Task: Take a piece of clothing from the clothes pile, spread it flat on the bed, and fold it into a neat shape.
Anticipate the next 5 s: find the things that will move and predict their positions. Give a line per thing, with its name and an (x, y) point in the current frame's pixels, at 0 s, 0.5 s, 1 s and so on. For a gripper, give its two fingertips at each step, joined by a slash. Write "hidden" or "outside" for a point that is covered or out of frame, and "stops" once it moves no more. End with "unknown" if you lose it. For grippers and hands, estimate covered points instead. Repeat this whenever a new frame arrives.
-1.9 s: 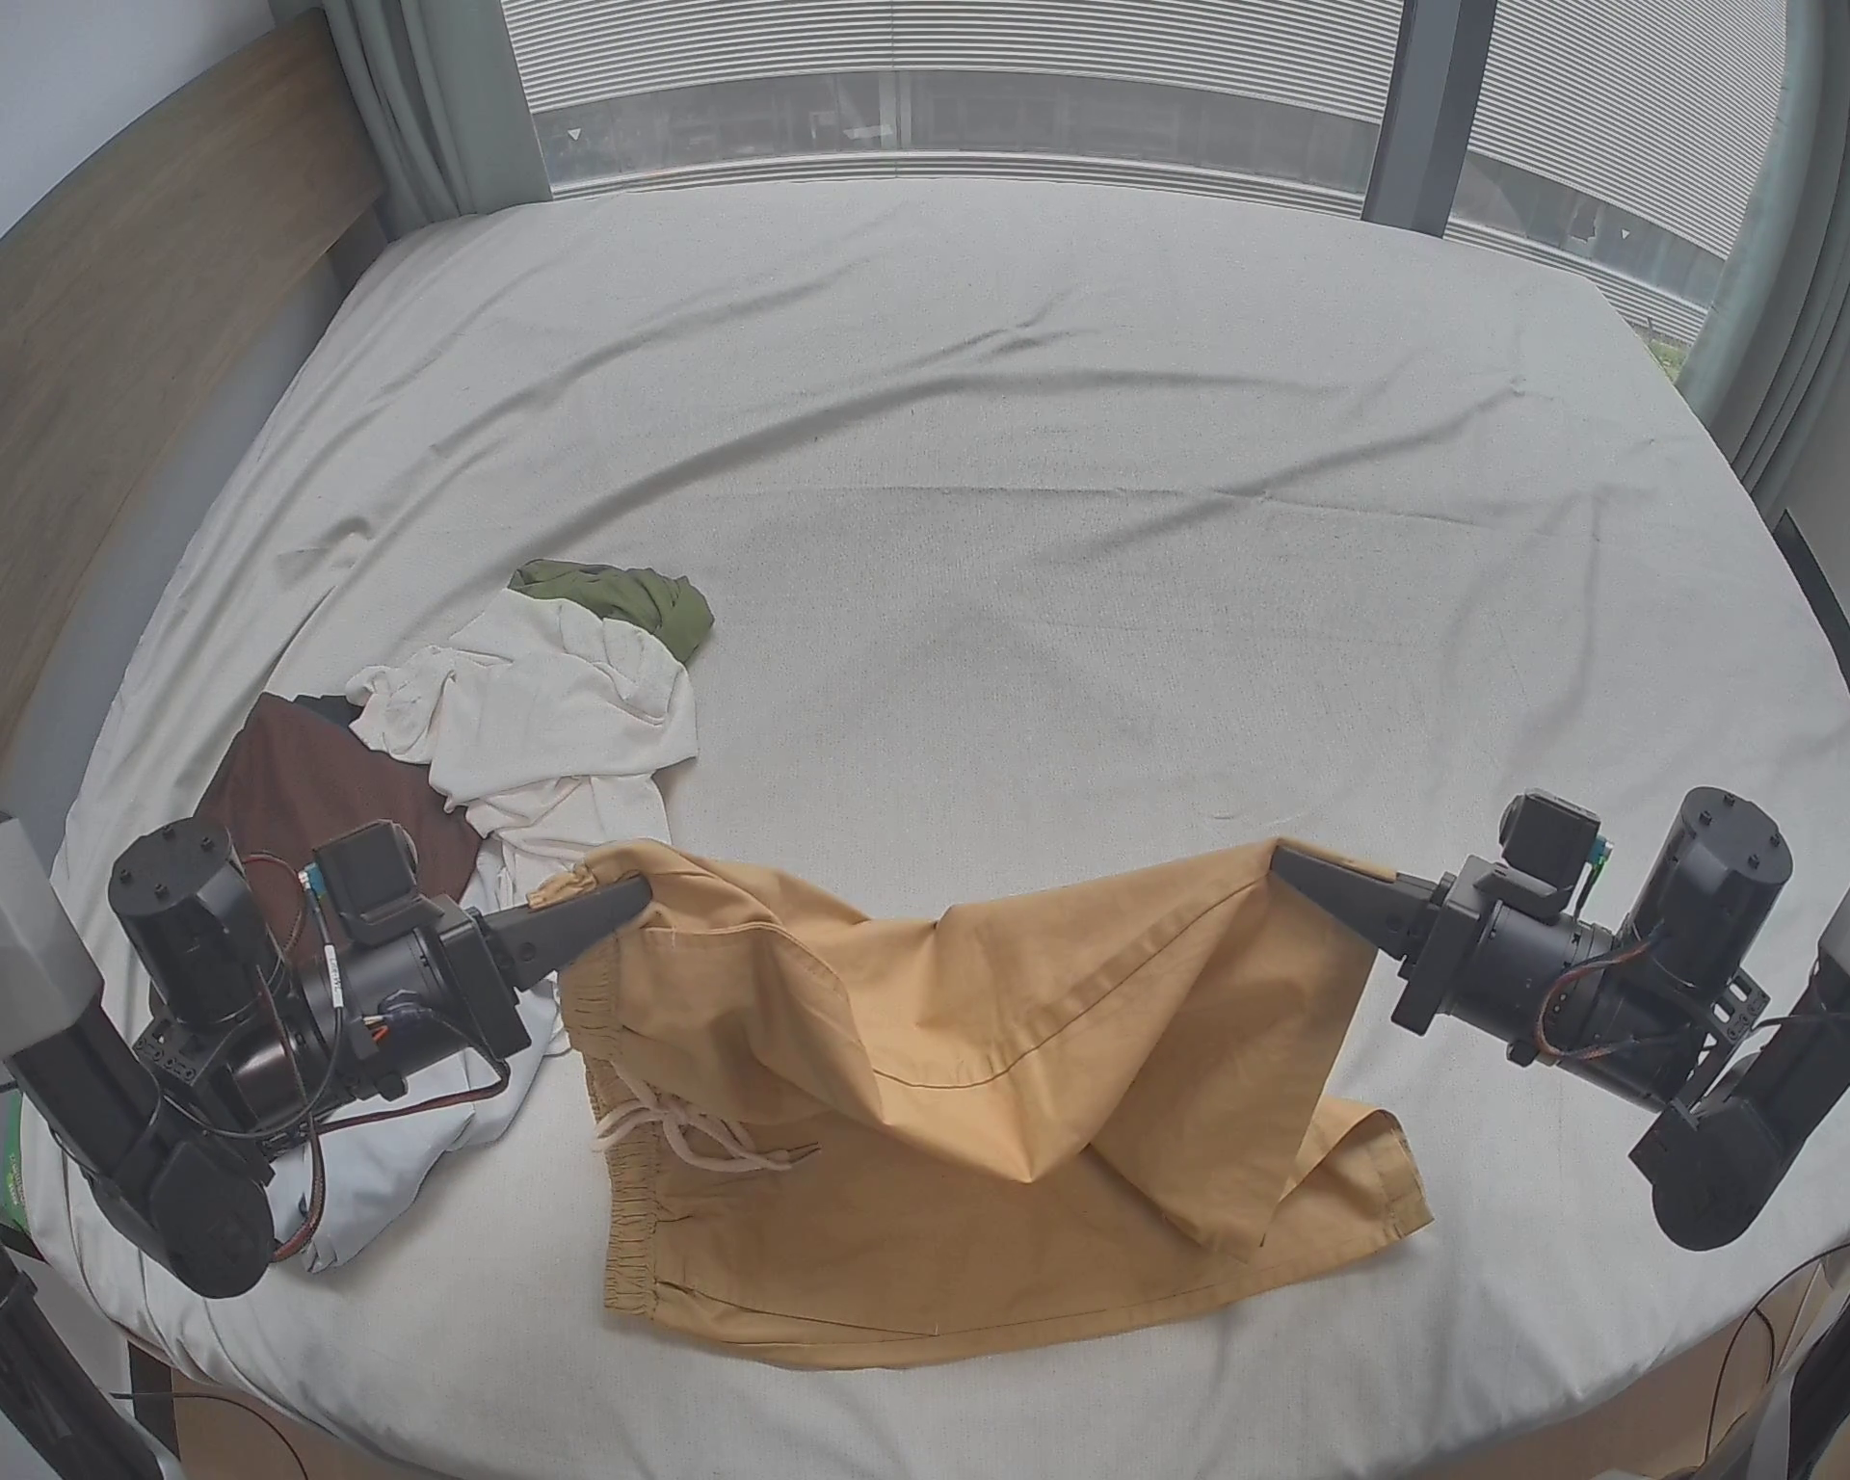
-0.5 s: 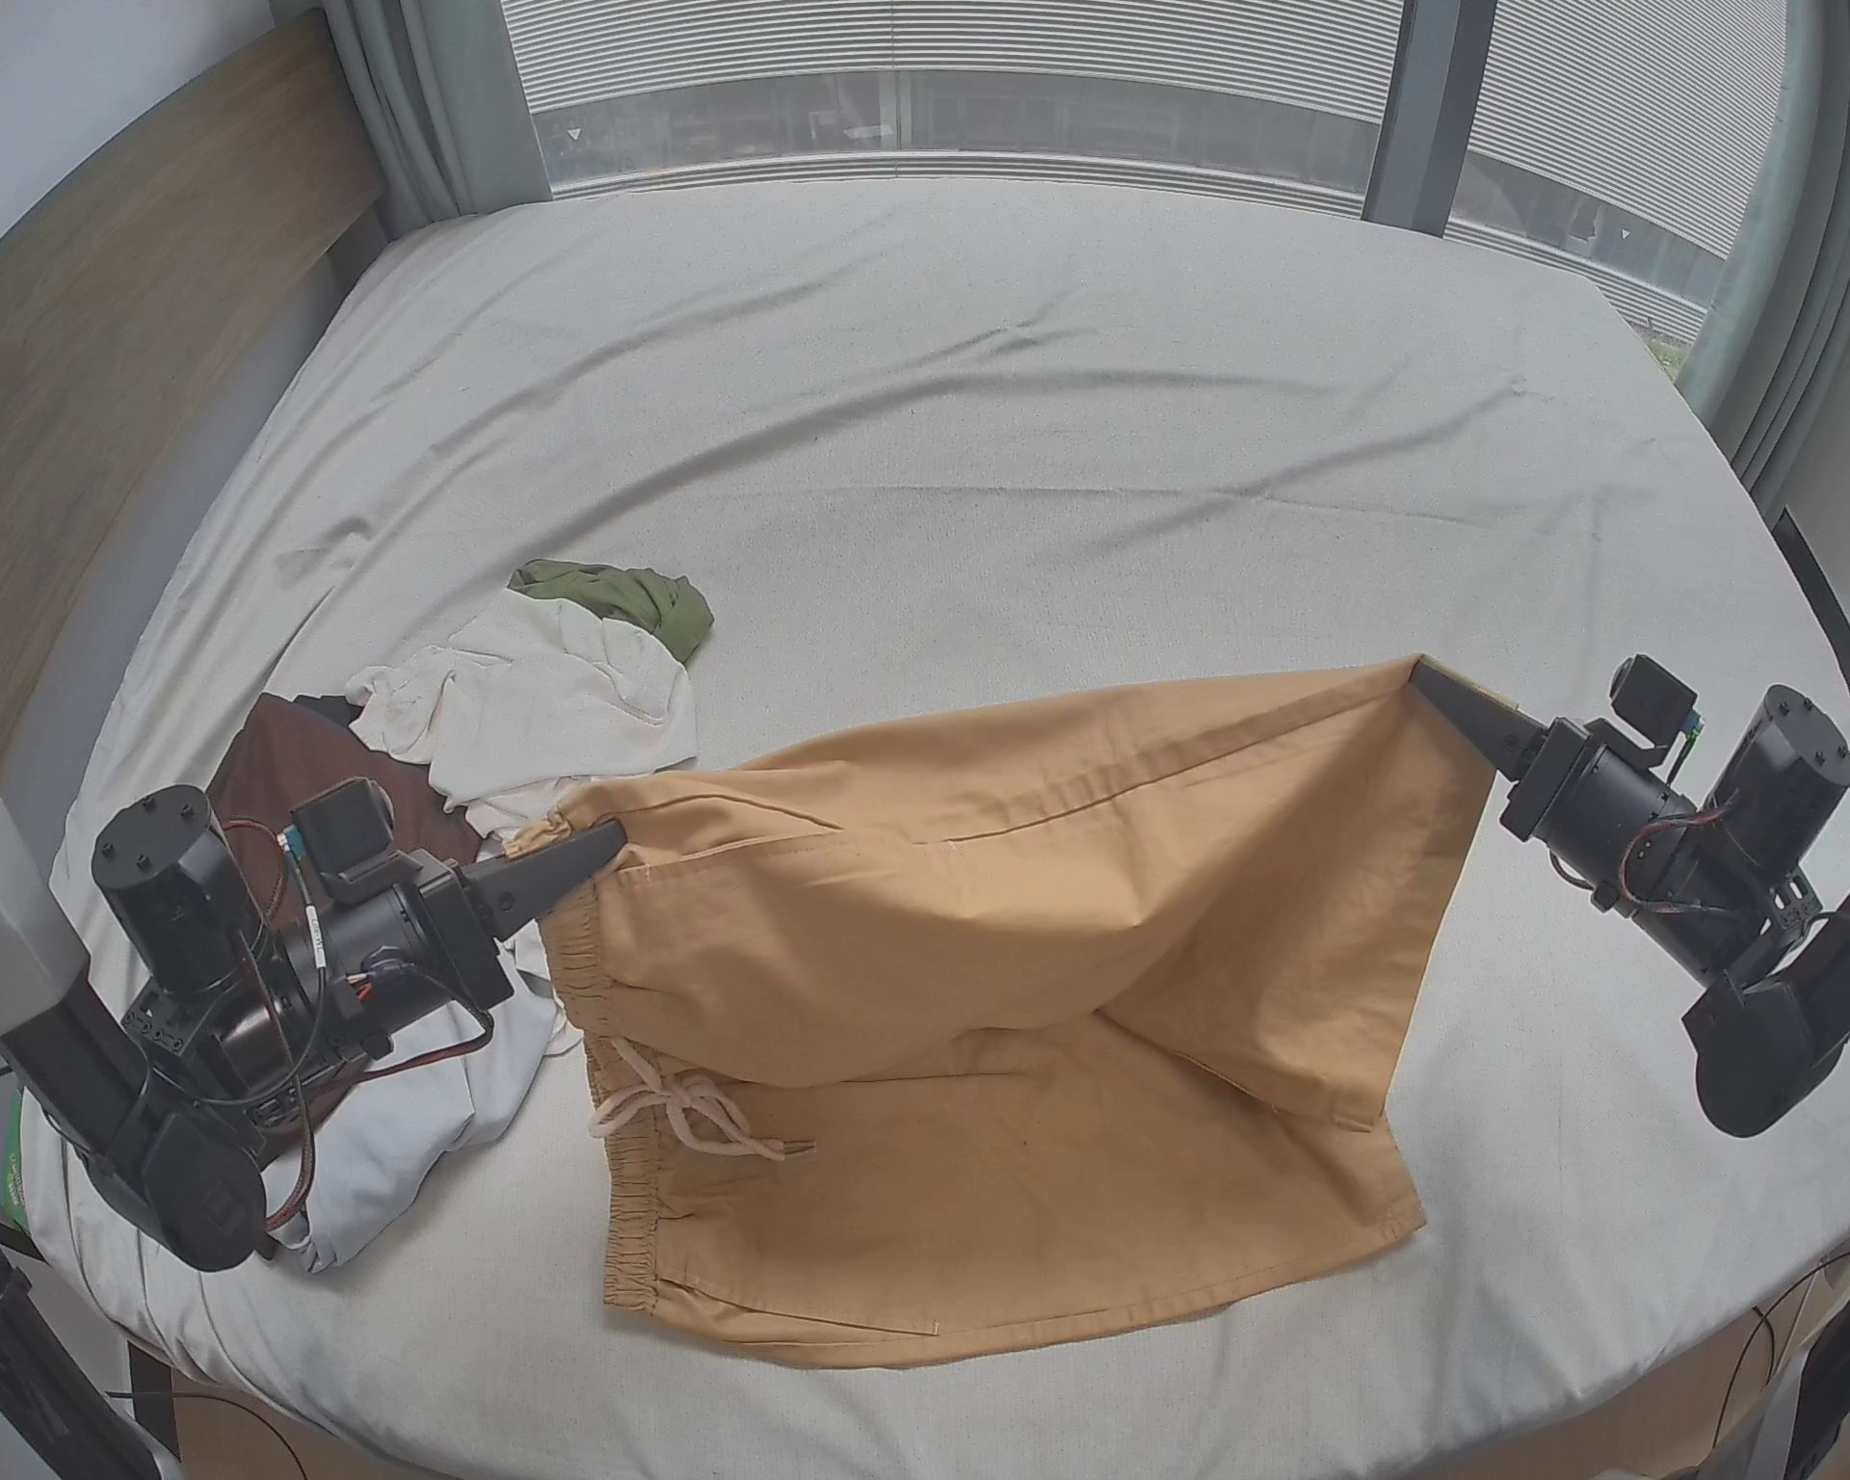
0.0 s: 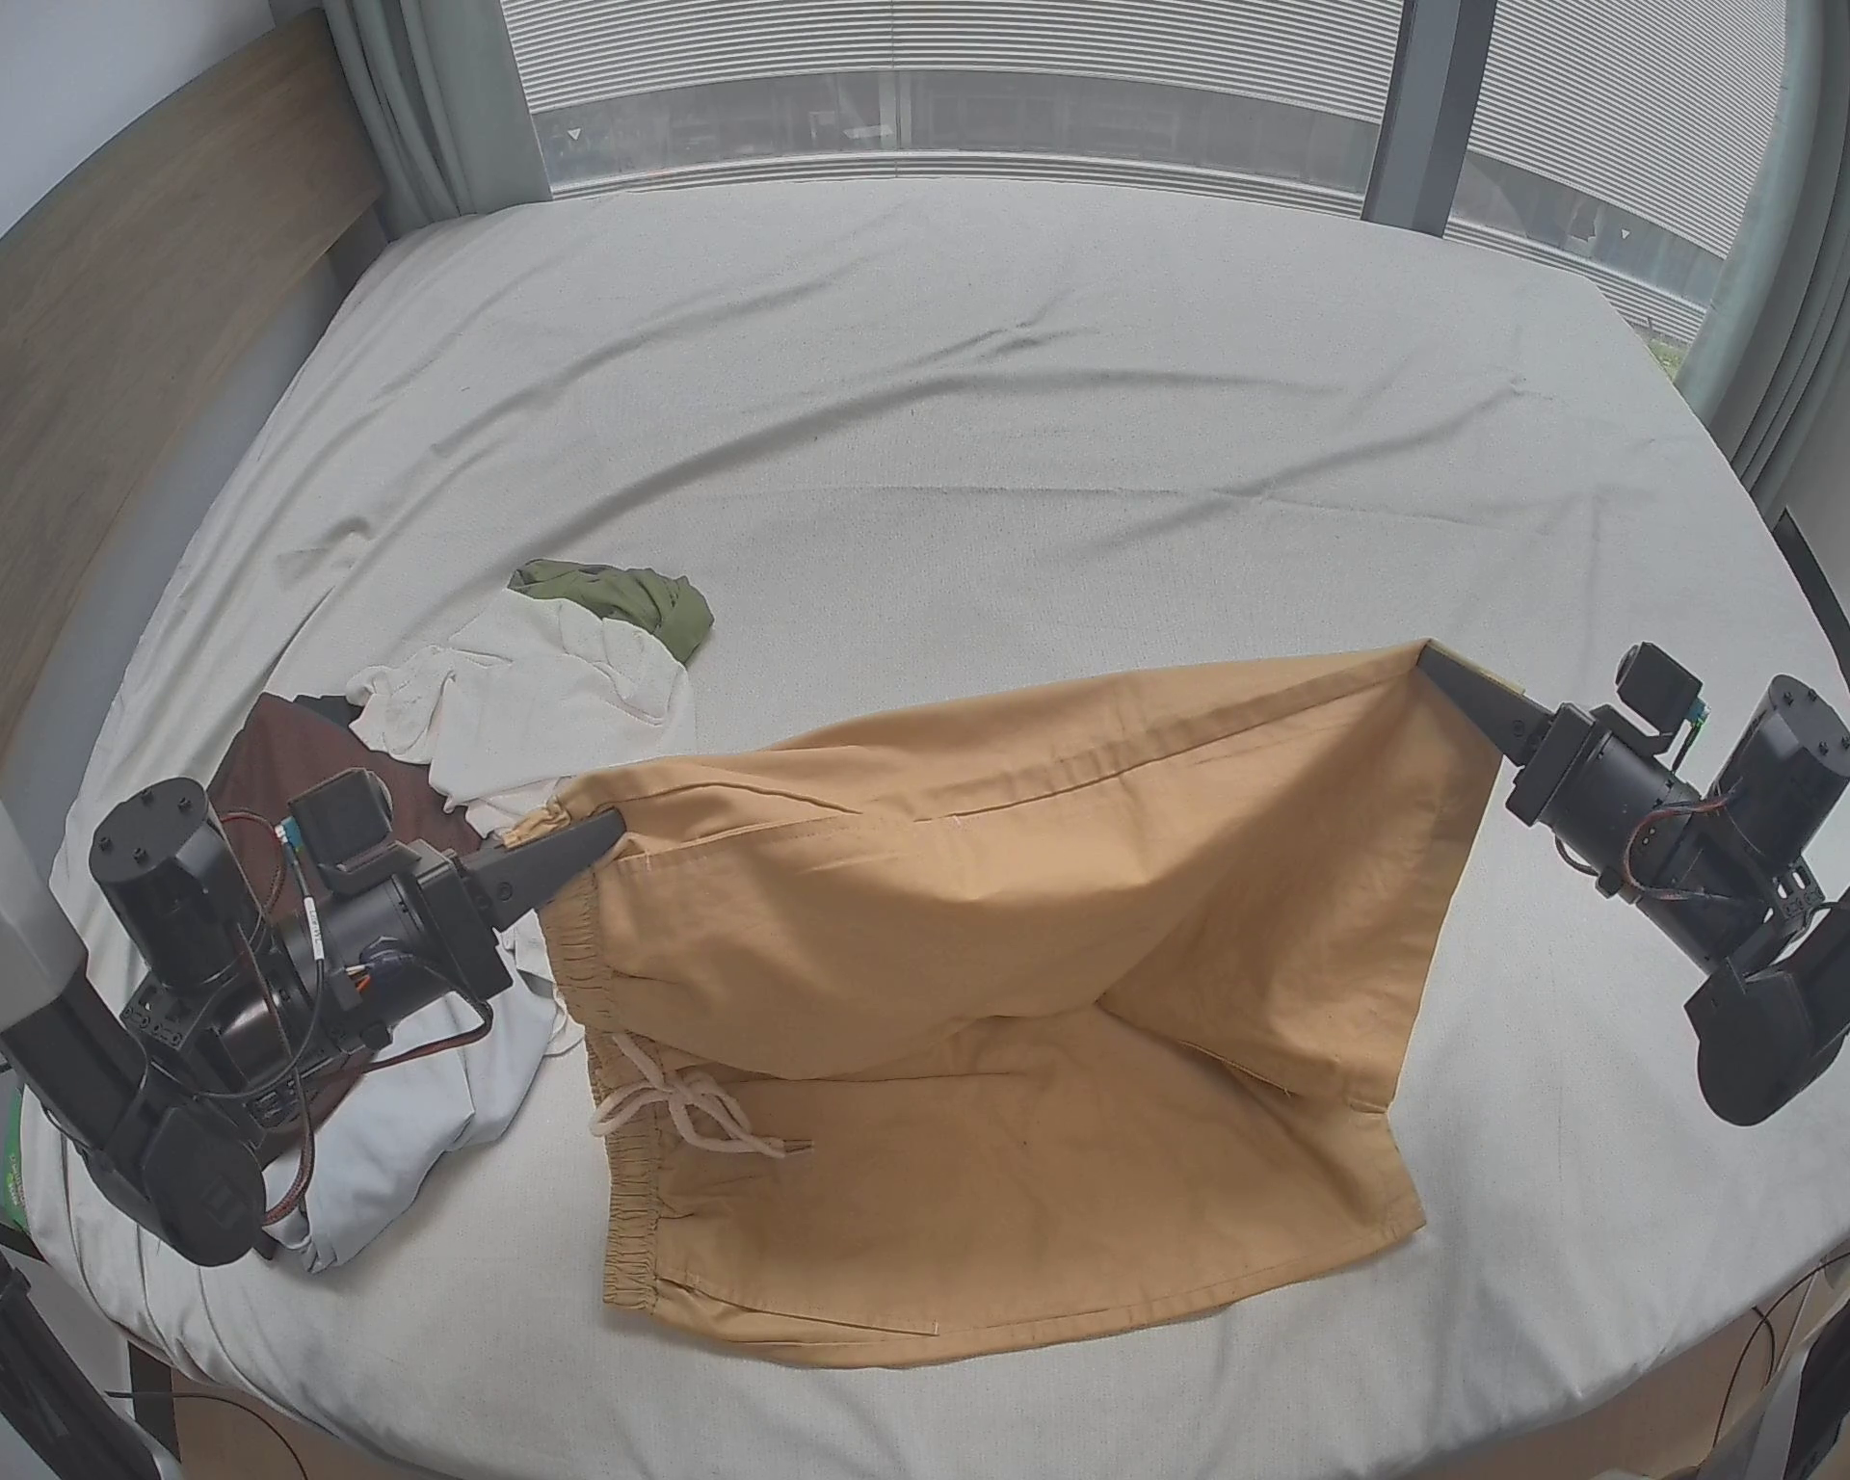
tan drawstring shorts: (1009, 1017) (1009, 991) (1006, 983) (1003, 976) (1004, 971) (1008, 965) (1006, 950) (1004, 934) (1012, 929) (1010, 951) (1009, 957)
robot's left gripper: (610, 816)/(613, 816) (586, 780)/(590, 780) (578, 761)/(581, 761) (565, 745)/(569, 745) (562, 731)/(566, 731) (587, 720)/(592, 720) (597, 679)/(602, 678) (594, 646)/(599, 644) (589, 645)/(624, 632) (570, 674)/(654, 635) (548, 772)/(625, 747)
robot's right gripper: (1433, 642)/(1436, 643) (1447, 617)/(1450, 617) (1443, 621)/(1445, 622) (1447, 617)/(1449, 618) (1455, 611)/(1457, 612) (1448, 581)/(1451, 581) (1398, 577)/(1401, 578) (1370, 537)/(1373, 538) (1354, 535)/(1360, 537) (1340, 557)/(1397, 578) (1381, 656)/(1441, 672)

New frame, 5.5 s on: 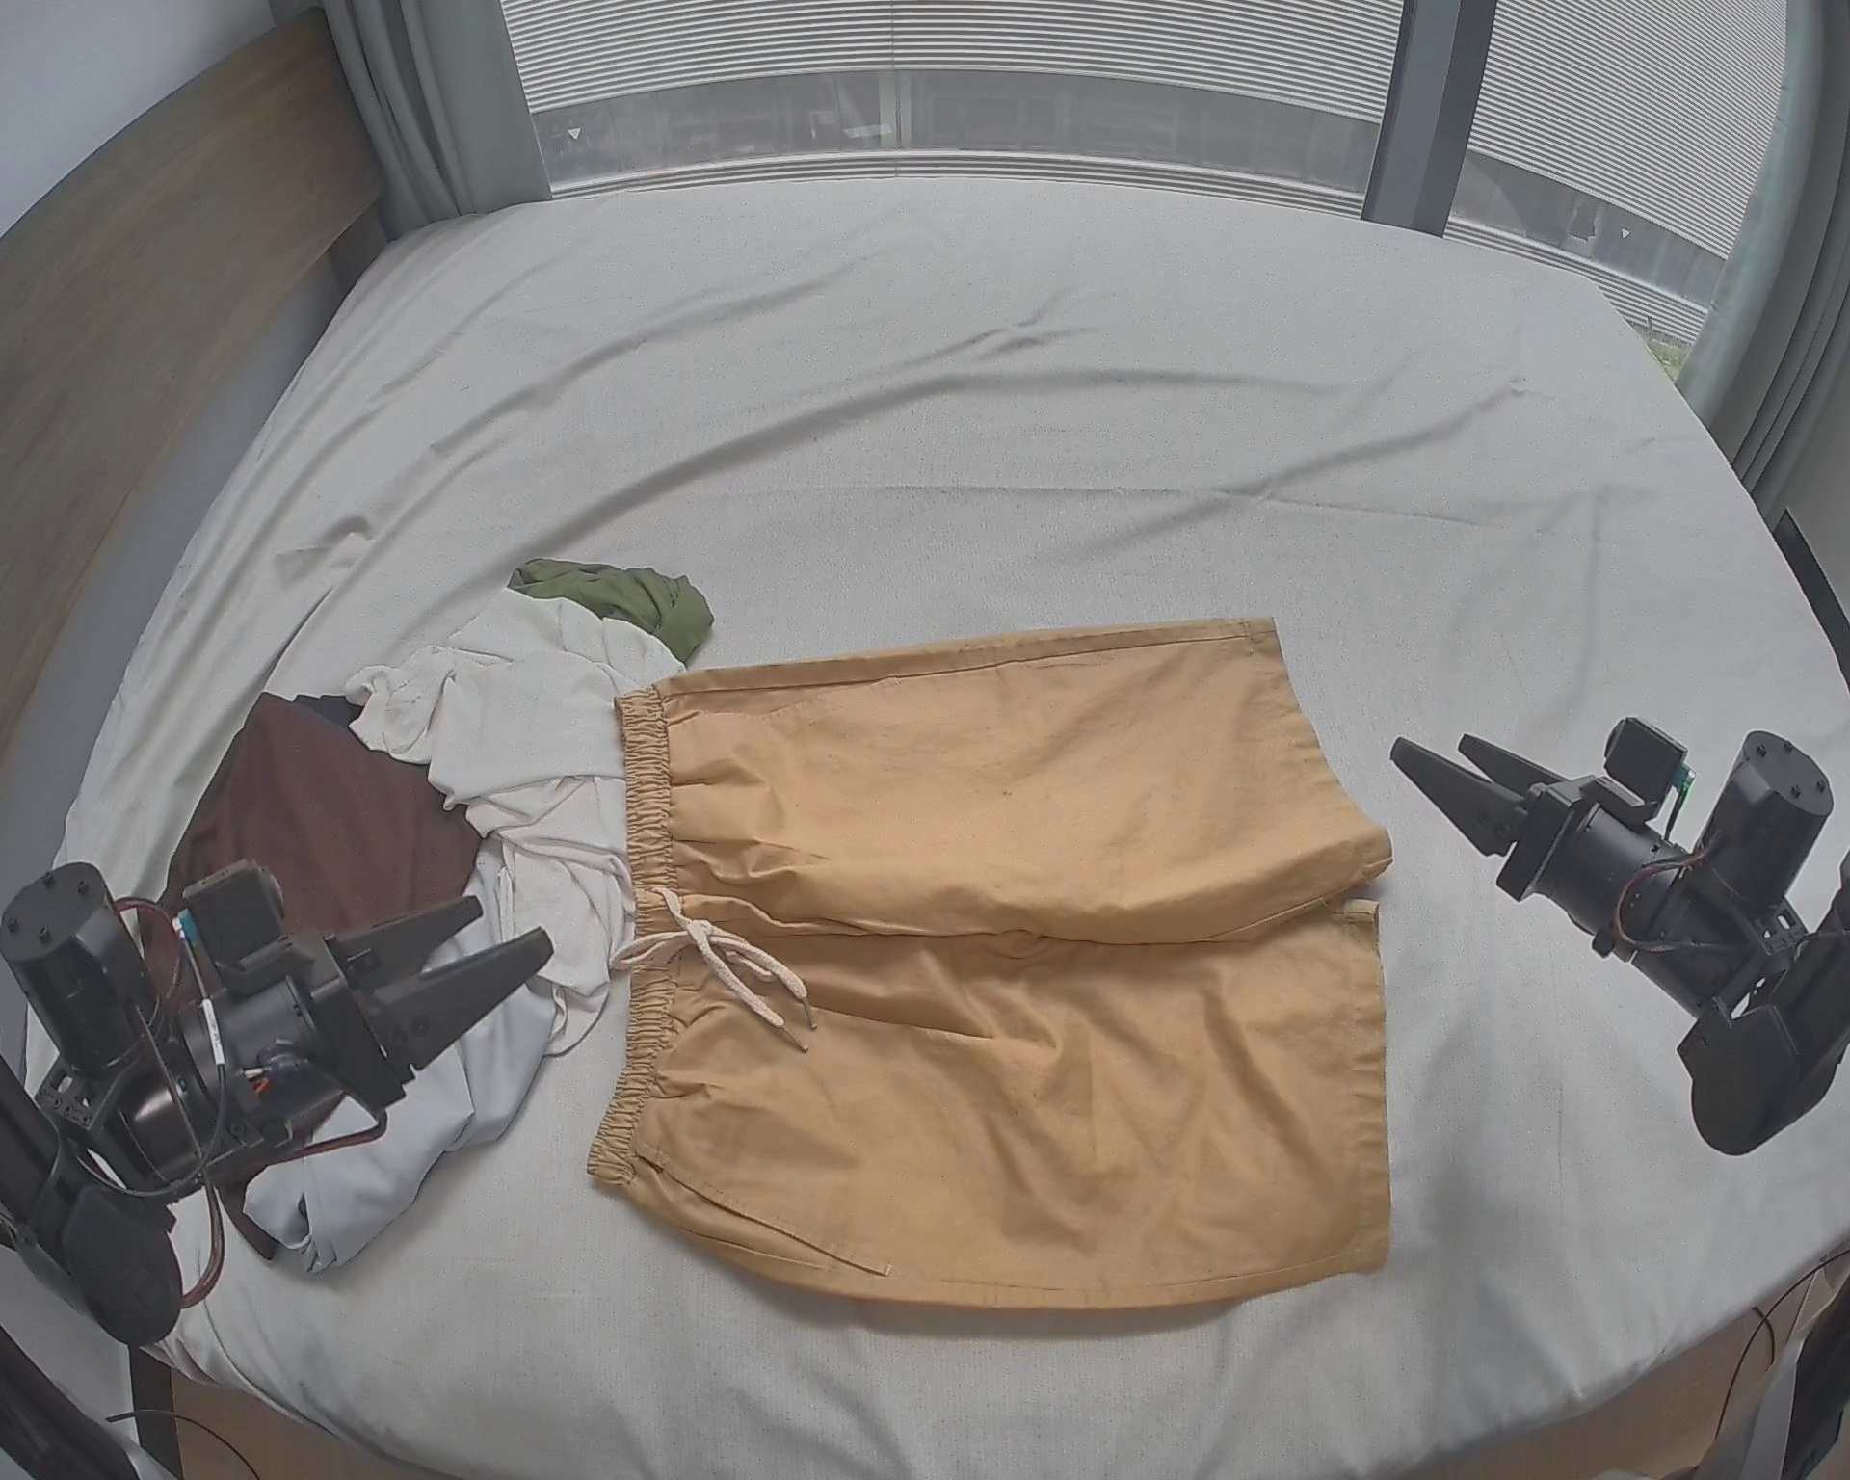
robot's left gripper: (475, 914)/(542, 956) (510, 1050)/(589, 1112) (542, 1121)/(621, 1170) (564, 1175)/(641, 1204) (579, 1173)/(652, 1178) (602, 1170)/(674, 1169) (623, 1152)/(628, 1152) (602, 1132)/(607, 1131) stops
robot's right gripper: (1403, 744)/(1470, 739) (1382, 790)/(1451, 776) (1368, 802)/(1438, 787) (1360, 803)/(1430, 789) (1357, 802)/(1427, 788) (1357, 803)/(1427, 789) (1355, 811)/(1426, 796) (1336, 973)/(1416, 937) (1345, 1188)/(1428, 1144) (1321, 1273)/(1404, 1220) (1295, 1278)/(1377, 1223)

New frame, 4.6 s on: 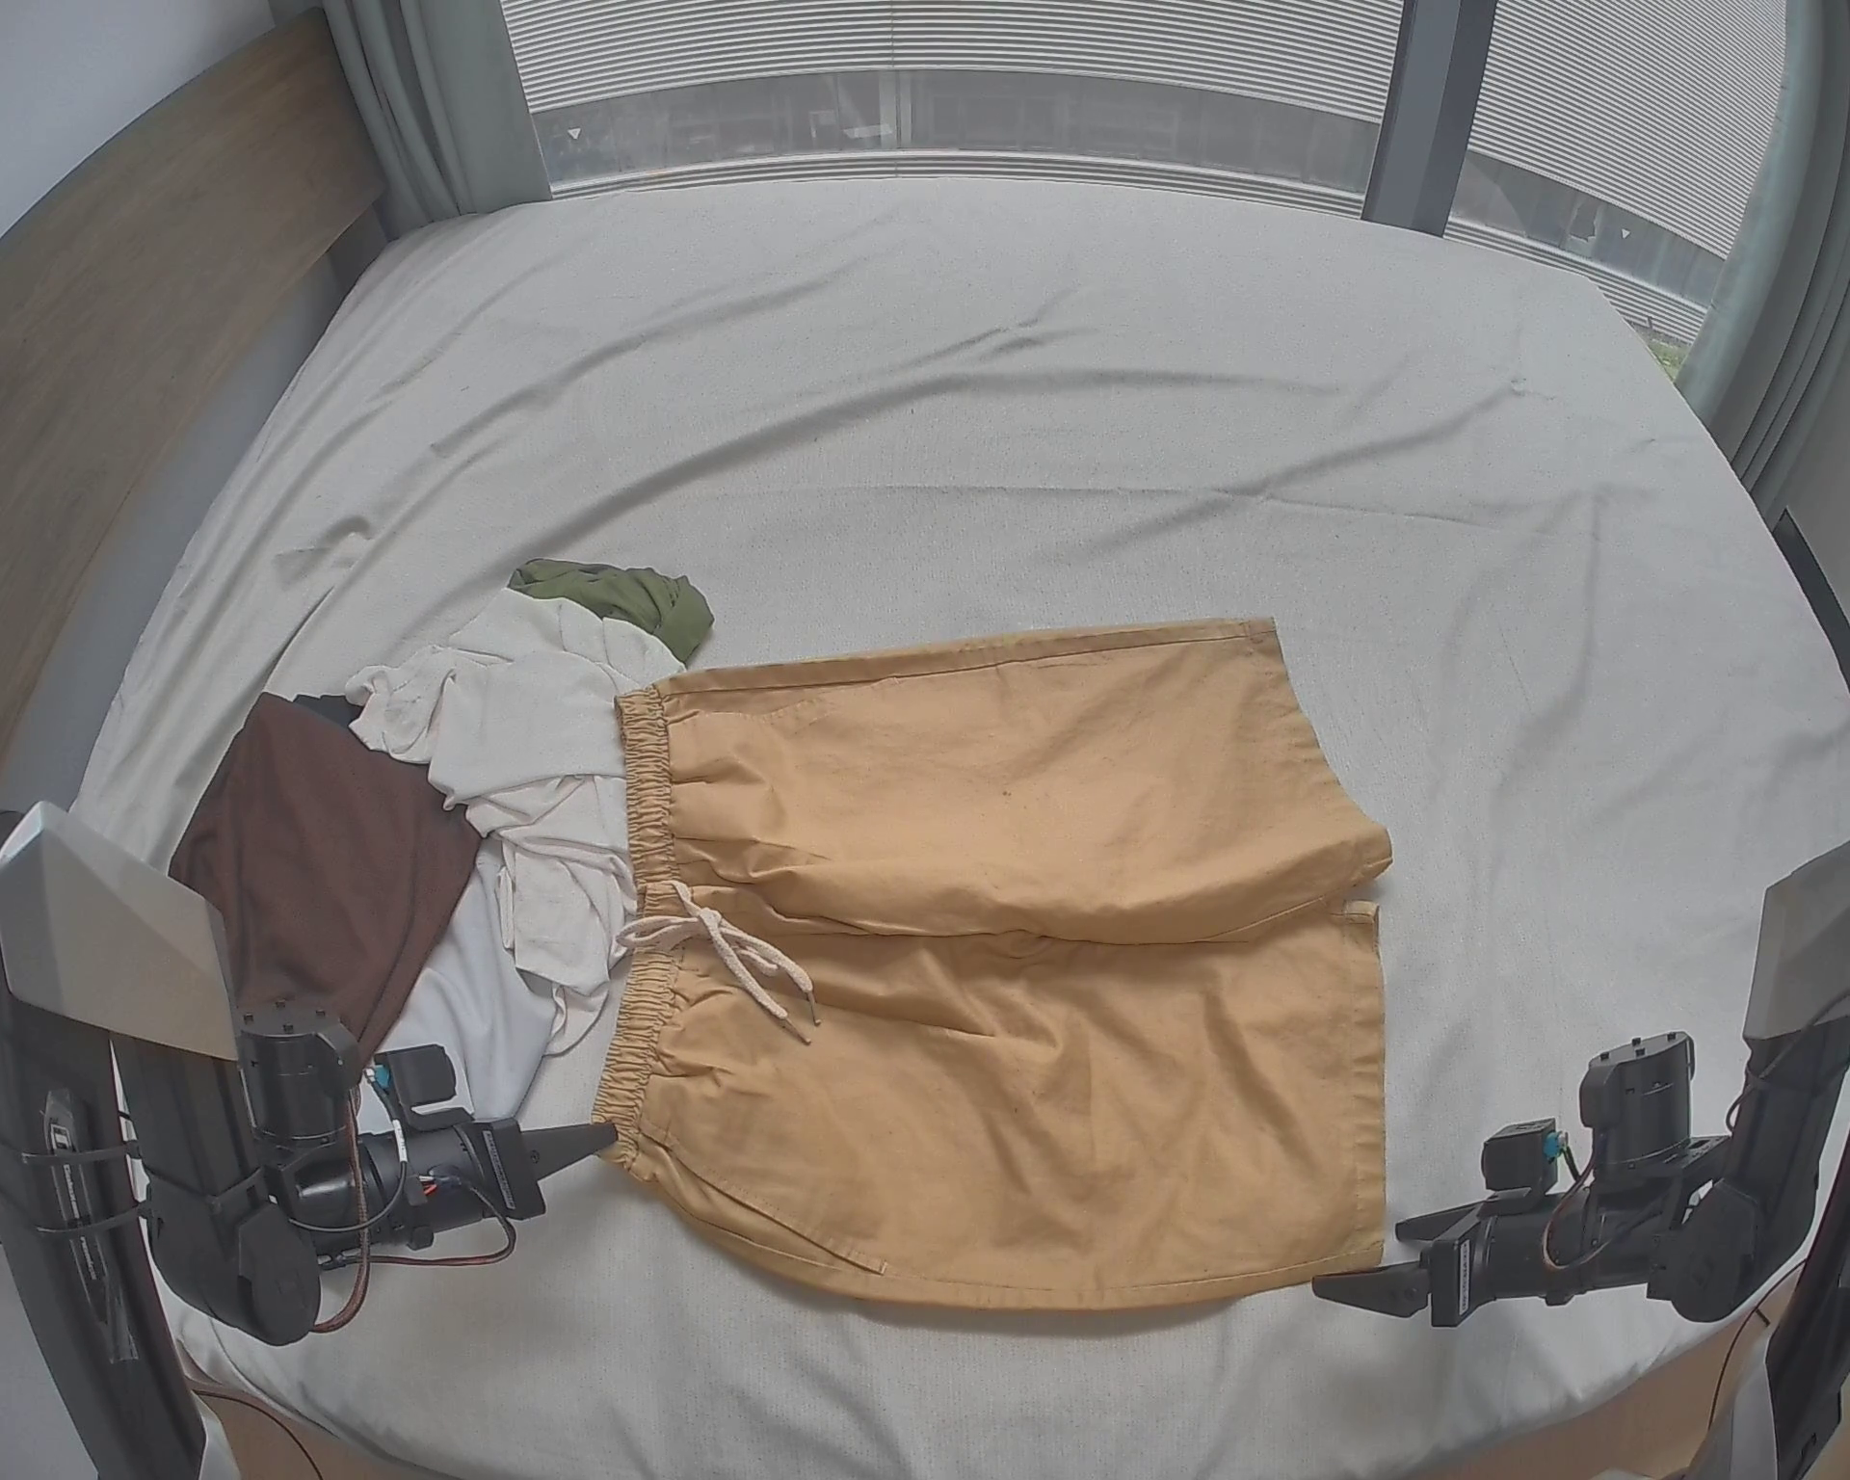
tan drawstring shorts: (1009, 957) (1009, 957) (1009, 957) (1007, 958) (1006, 960) (1006, 961) (1005, 963) (1002, 957) (998, 926) (995, 894) (997, 855)
robot's left gripper: (606, 1130)/(610, 1130) (605, 1130)/(610, 1130) (605, 1129)/(610, 1129) (605, 1147)/(610, 1148) (603, 1147)/(608, 1147) (604, 1147)/(609, 1148) (597, 1187)/(602, 1188) (593, 1125)/(597, 1125) (594, 1018)/(598, 1018) (589, 953)/(593, 953) (571, 891)/(575, 890)
robot's right gripper: (1317, 1278)/(1400, 1226) (1292, 1272)/(1374, 1217) (1334, 1264)/(1339, 1261) (1336, 1262)/(1342, 1258) (1299, 1263)/(1378, 1210) (1337, 1246)/(1342, 1242) (1341, 1253)/(1346, 1249) (1340, 1153)/(1344, 1149) (1361, 1011)/(1365, 1008) (1391, 890)/(1394, 887) (1431, 809)/(1435, 807)

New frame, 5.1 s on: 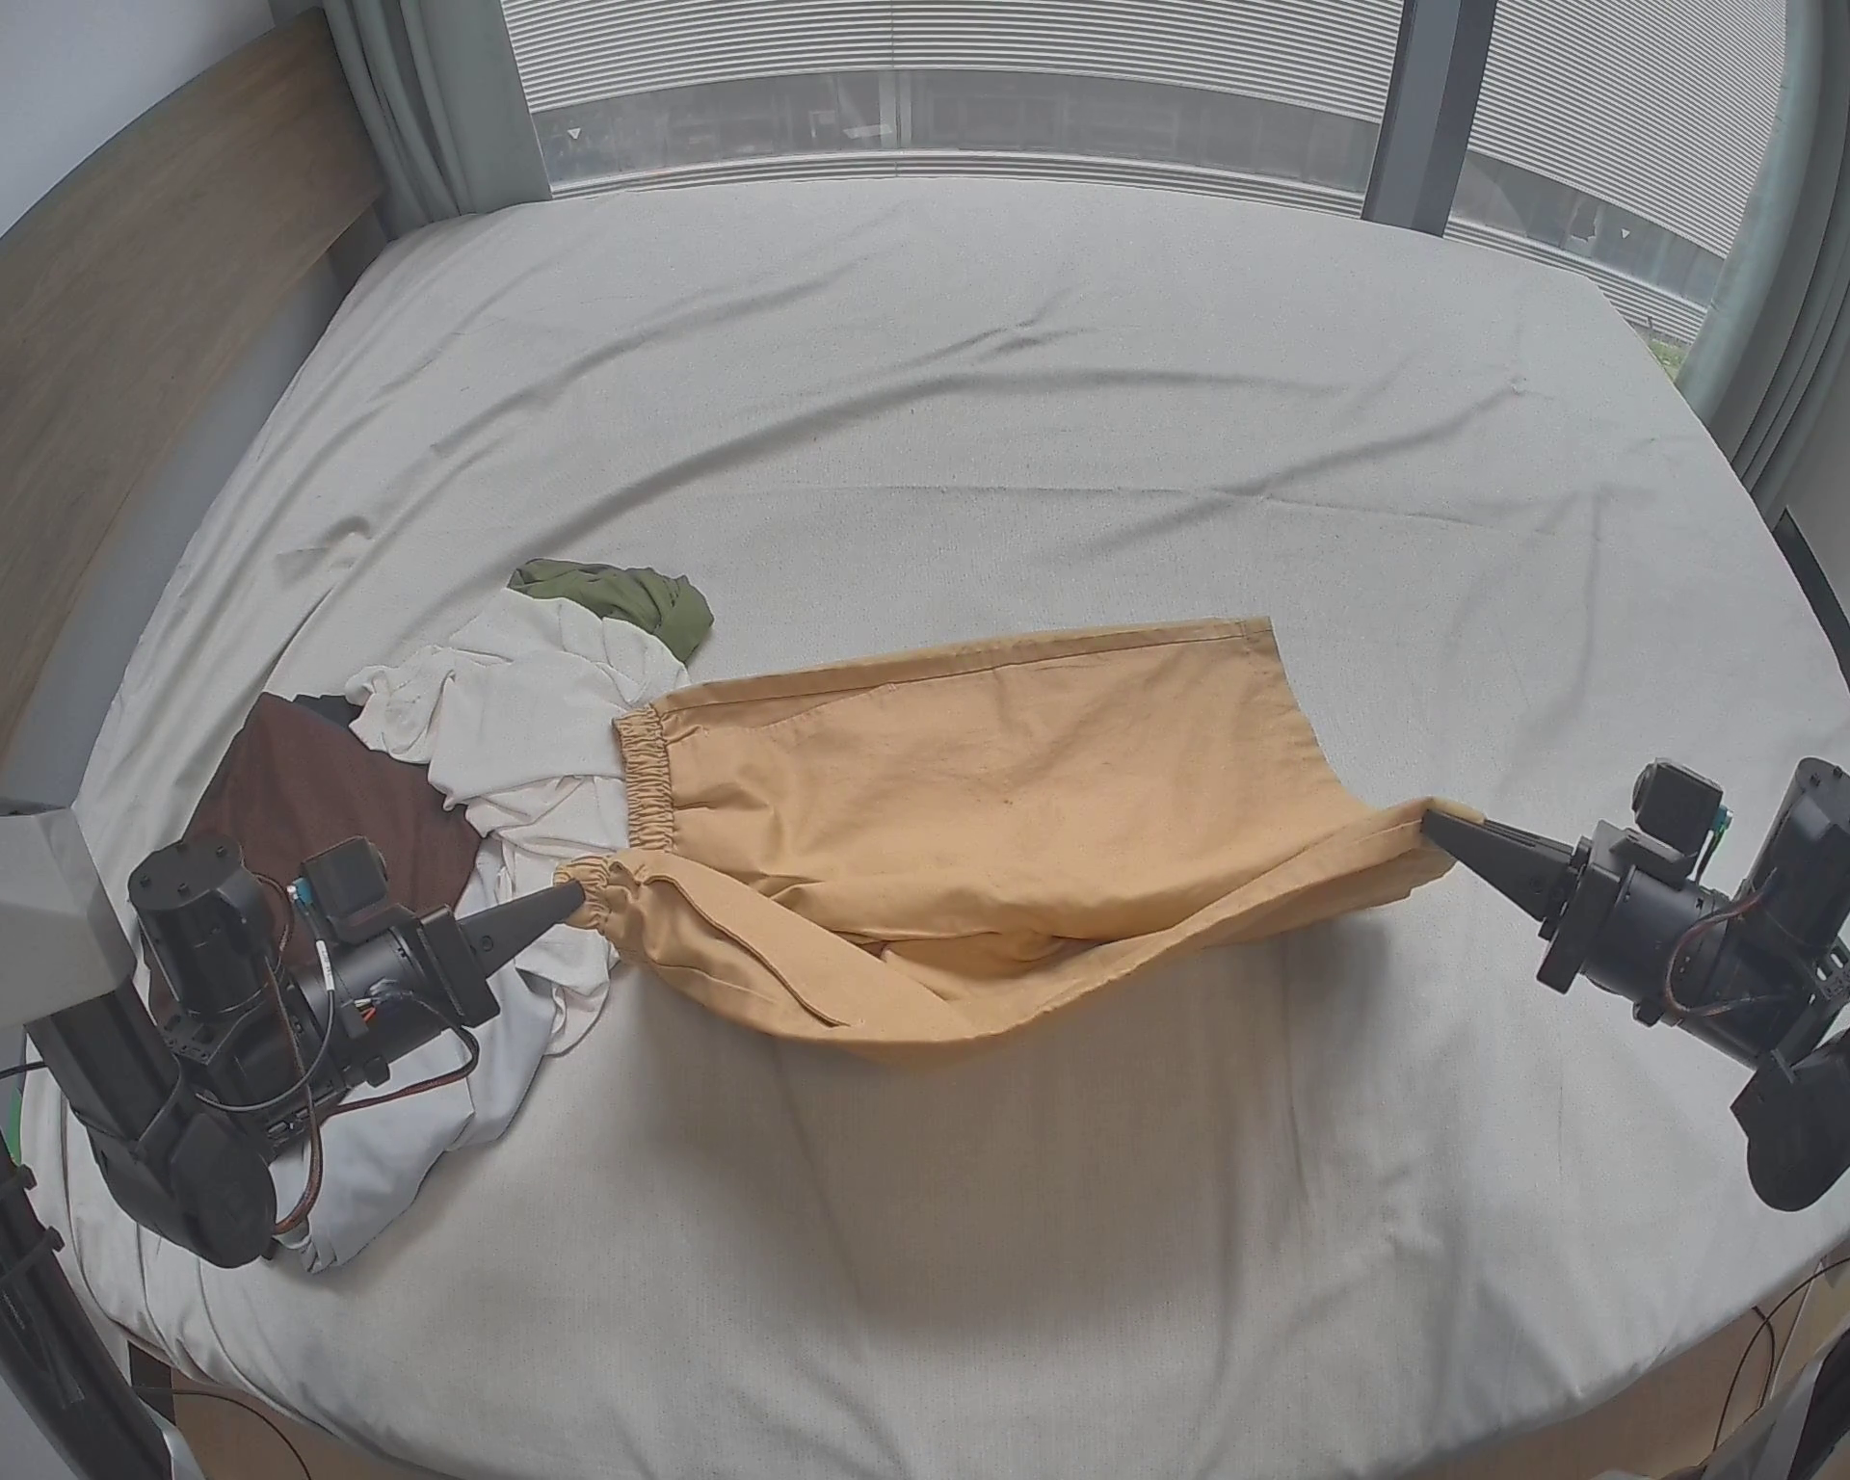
tan drawstring shorts: (997, 847) (1017, 818) (1029, 809) (1029, 809) (1028, 800) (1027, 792) (1022, 787) (1013, 788) stops
robot's left gripper: (570, 889)/(574, 888) (565, 862)/(569, 861) (563, 857)/(567, 855) (558, 819)/(562, 817) (566, 784)/(570, 782) (575, 755)/(579, 752) (596, 714)/(600, 710) (573, 716)/(620, 668) (558, 747)/(616, 683) (532, 749)/(581, 713) (520, 794)/(607, 826)
robot's right gripper: (1438, 805)/(1440, 803) (1487, 728)/(1489, 726) (1501, 690)/(1503, 688) (1451, 657)/(1454, 657) (1424, 611)/(1427, 612) (1374, 548)/(1377, 550) (1340, 546)/(1344, 548) (1299, 501)/(1362, 531) (1320, 563)/(1382, 600) (1368, 686)/(1408, 722) (1332, 803)/(1382, 831)

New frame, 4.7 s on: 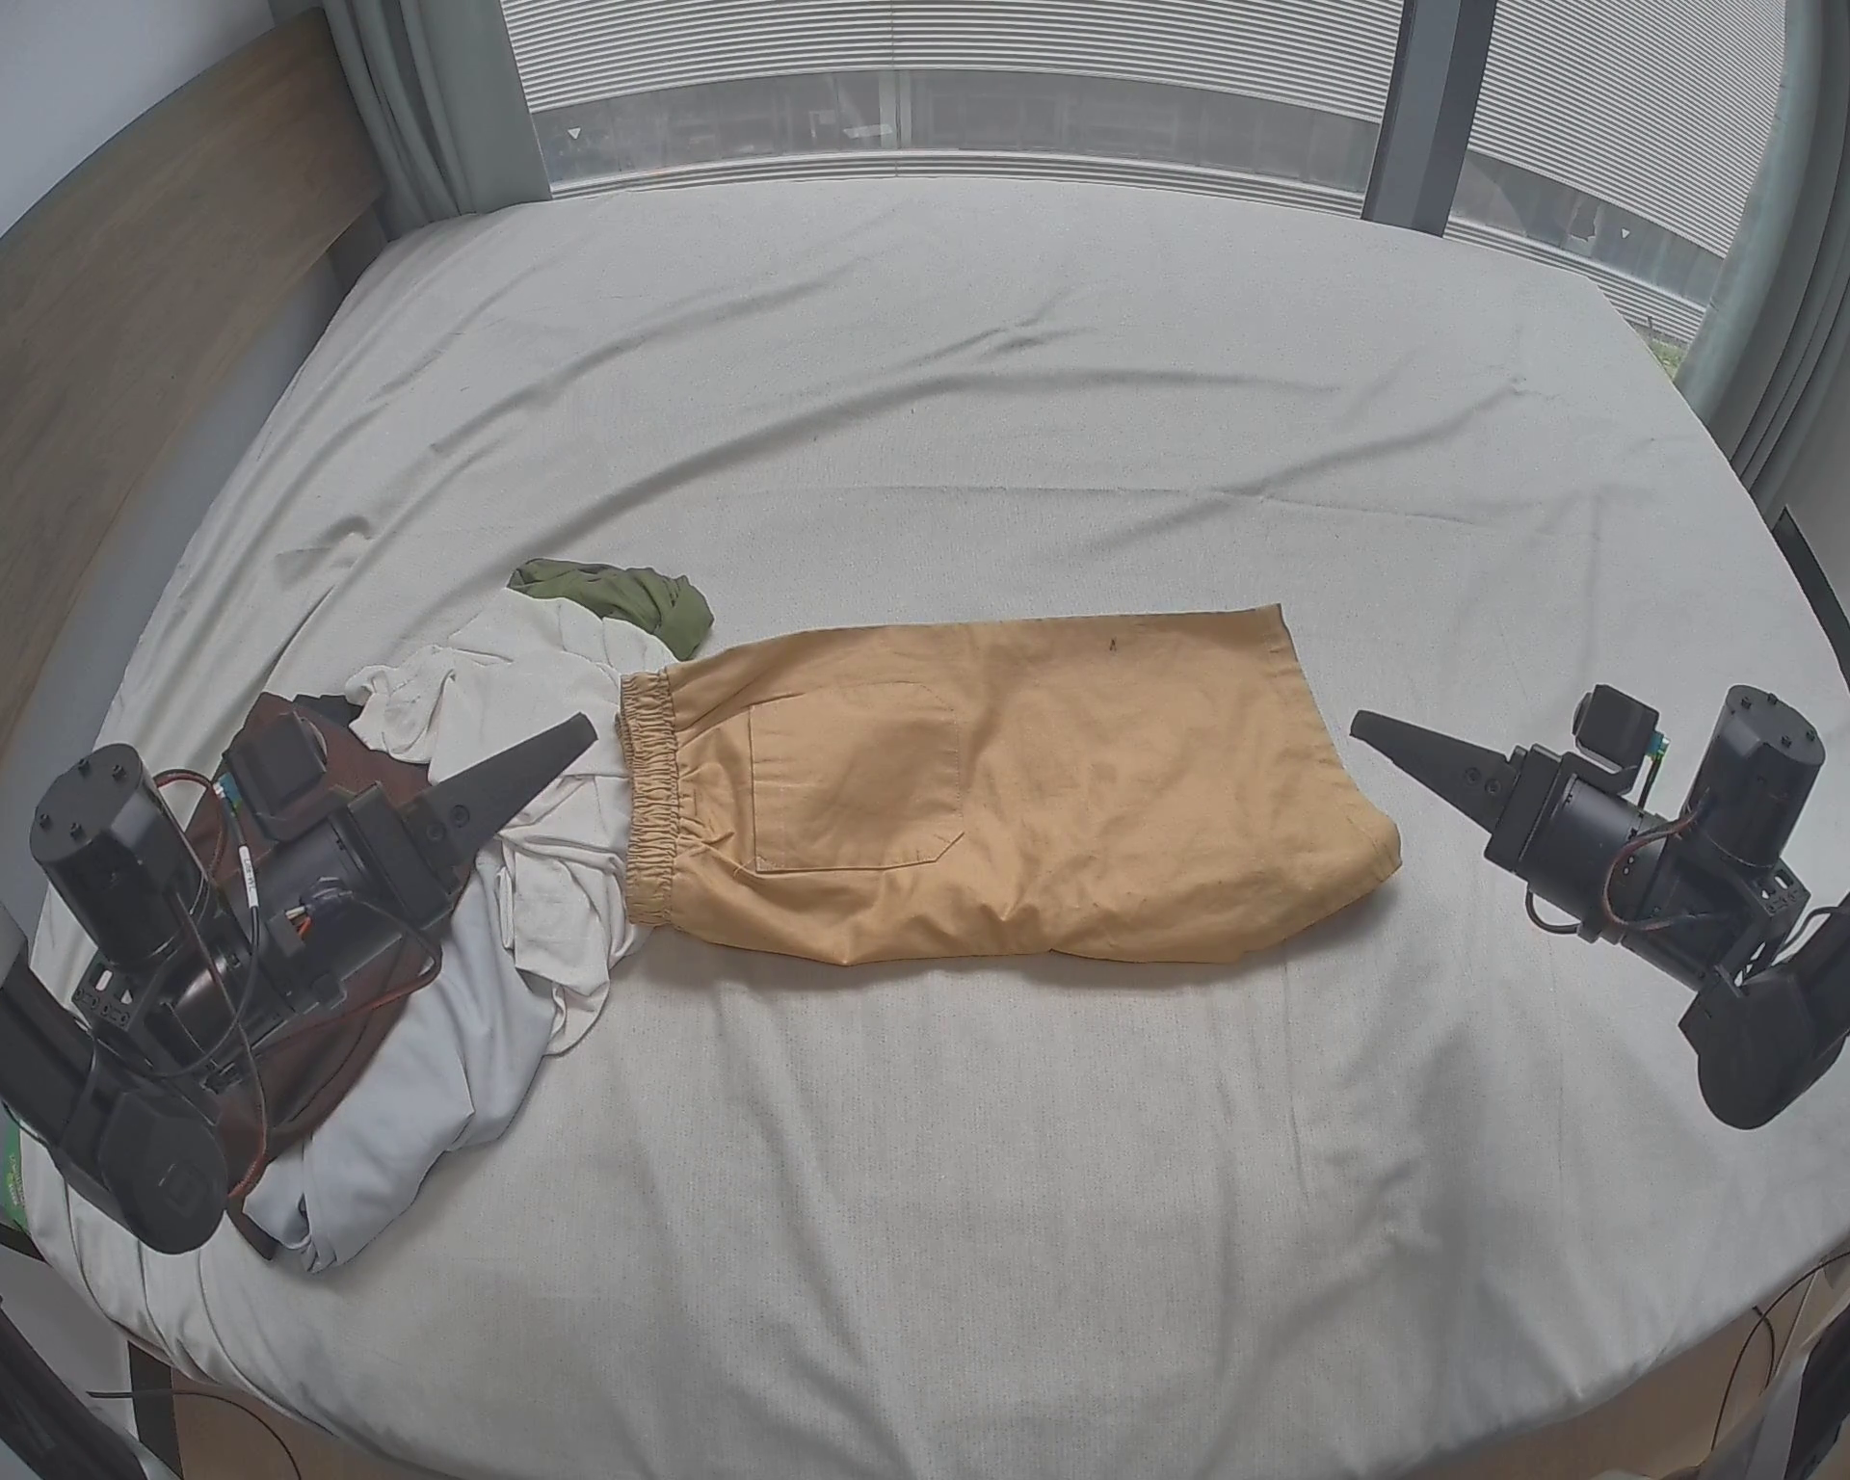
tan drawstring shorts: (1006, 789) (1006, 789) (1006, 789) (1006, 789) (1006, 789) (1006, 789) (1006, 789) (1006, 789) (1011, 805) (1032, 865) (1075, 934)
robot's left gripper: (524, 754)/(582, 737) (527, 830)/(617, 867) (537, 858)/(626, 894) (538, 856)/(626, 887) (540, 859)/(628, 889) (537, 854)/(625, 884) (534, 847)/(622, 877) (535, 842)/(622, 870) (536, 845)/(623, 872) stops
robot's right gripper: (1362, 718)/(1403, 749) (1307, 849)/(1363, 876) (1275, 888)/(1341, 916) (1260, 922)/(1328, 950) (1246, 946)/(1315, 973) (1236, 888)/(1308, 915) (1206, 846)/(1278, 876) (1220, 843)/(1249, 855) (1226, 885)/(1231, 886) (1264, 981)/(1269, 981) (1309, 1075)/(1314, 1074)

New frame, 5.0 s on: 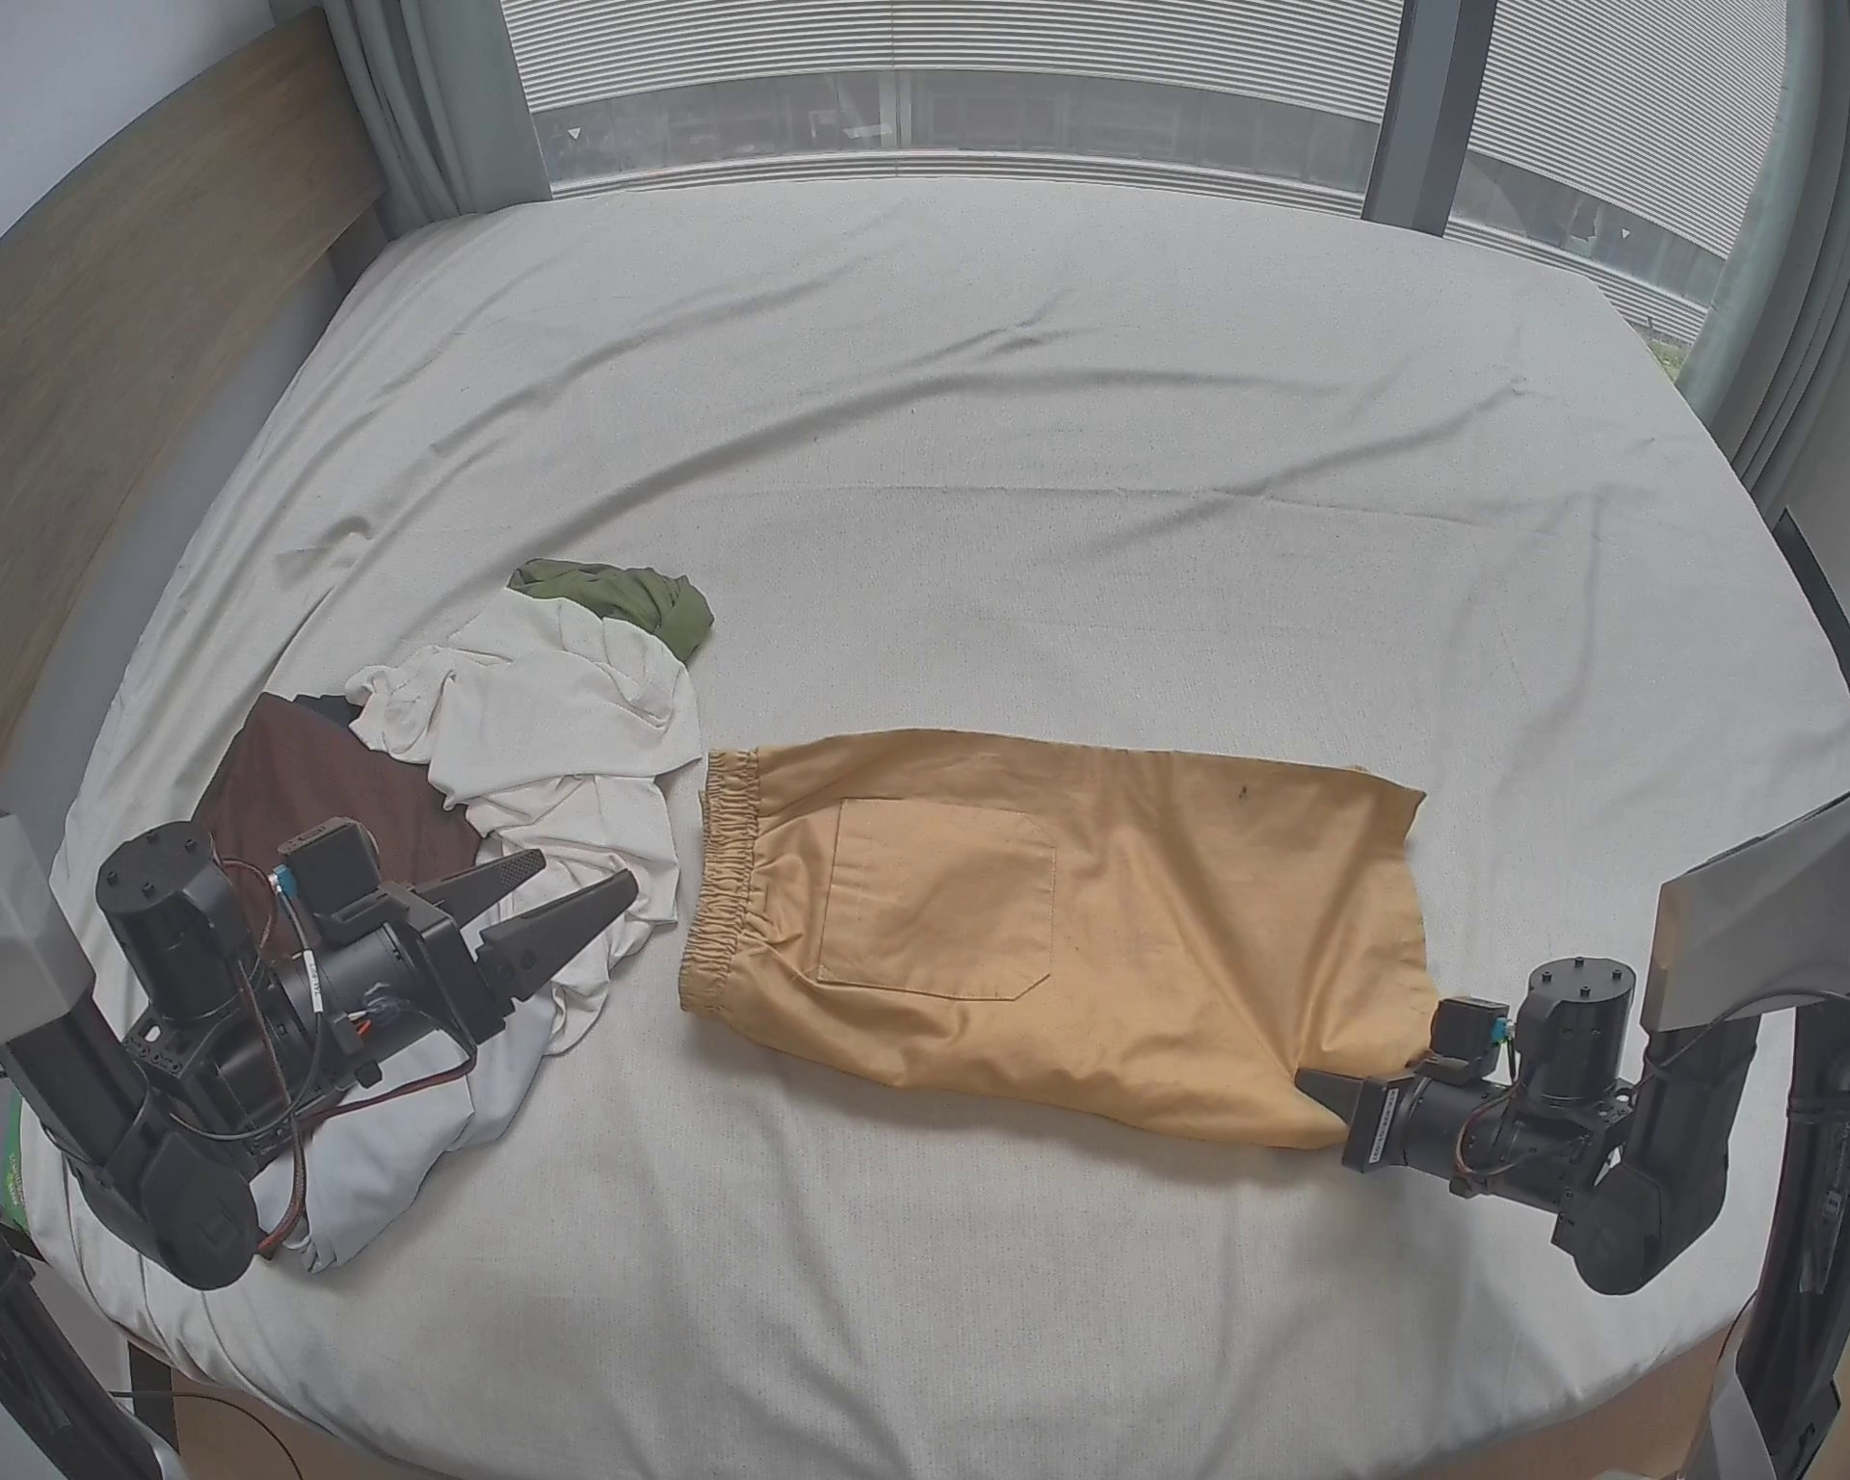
tan drawstring shorts: (1075, 934) (1101, 960) stops
robot's left gripper: (539, 856)/(626, 883) (541, 859)/(628, 885) (541, 857)/(628, 884) (544, 860)/(631, 886) (573, 898)/(661, 925) (636, 969)/(721, 985) (664, 985)/(754, 973) (704, 1006)/(798, 991) (748, 978)/(822, 931) (767, 943)/(833, 887) (784, 922)/(794, 914)
robot's right gripper: (1309, 1075)/(1314, 1074) (1332, 1088)/(1337, 1087) (1318, 1052)/(1405, 1044) (1392, 951)/(1484, 954) (1366, 848)/(1456, 845) (1304, 832)/(1392, 814) (1302, 832)/(1390, 814) (1301, 831)/(1389, 813) (1291, 839)/(1380, 819) (1284, 842)/(1373, 821) (1273, 858)/(1363, 835)

